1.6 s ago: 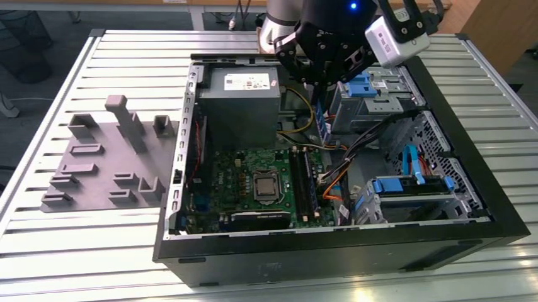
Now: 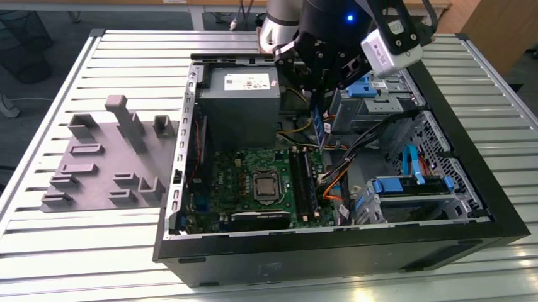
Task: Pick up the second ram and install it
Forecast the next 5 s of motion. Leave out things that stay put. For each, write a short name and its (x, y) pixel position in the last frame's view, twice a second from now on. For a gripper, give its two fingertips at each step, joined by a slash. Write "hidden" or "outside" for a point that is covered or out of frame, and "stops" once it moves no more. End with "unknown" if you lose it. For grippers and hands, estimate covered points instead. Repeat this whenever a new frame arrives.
blue RAM stick: (319, 126) (318, 129) (317, 133) (316, 137) (316, 138) (316, 139) (316, 140) (315, 143) (314, 145) (313, 148) (313, 150)
gripper: (312, 109)/(310, 109) (312, 112)/(309, 112) (311, 116)/(308, 116) (310, 117)/(308, 117) (310, 119)/(308, 119) (310, 119)/(307, 119) (310, 120)/(307, 120) (309, 123)/(306, 123) (308, 126)/(306, 126) stops

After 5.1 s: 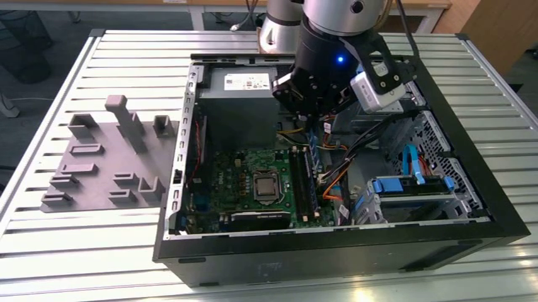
blue RAM stick: (313, 150) (312, 154) (311, 157) (309, 160) (308, 163) (307, 166) (306, 169) stops
gripper: (308, 129)/(306, 129) (307, 132)/(305, 132) (306, 135)/(304, 135) (305, 138)/(302, 138) (303, 141)/(301, 141) (302, 143)/(300, 144) (302, 146)/(299, 146) stops

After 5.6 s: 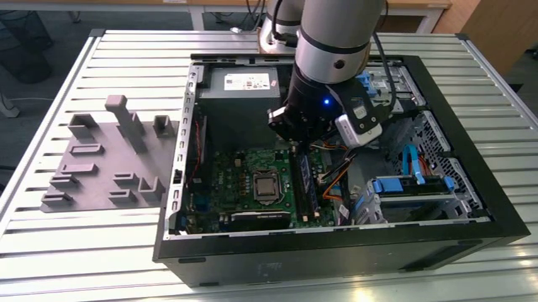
blue RAM stick: (304, 174) (304, 177) (303, 179) (303, 181) (303, 183) (303, 185) stops
gripper: (300, 152)/(298, 152) (300, 154)/(298, 154) (299, 157)/(297, 157) (299, 159)/(297, 159) (299, 161)/(297, 162) (299, 164)/(297, 164) (299, 164)/(297, 164) stops

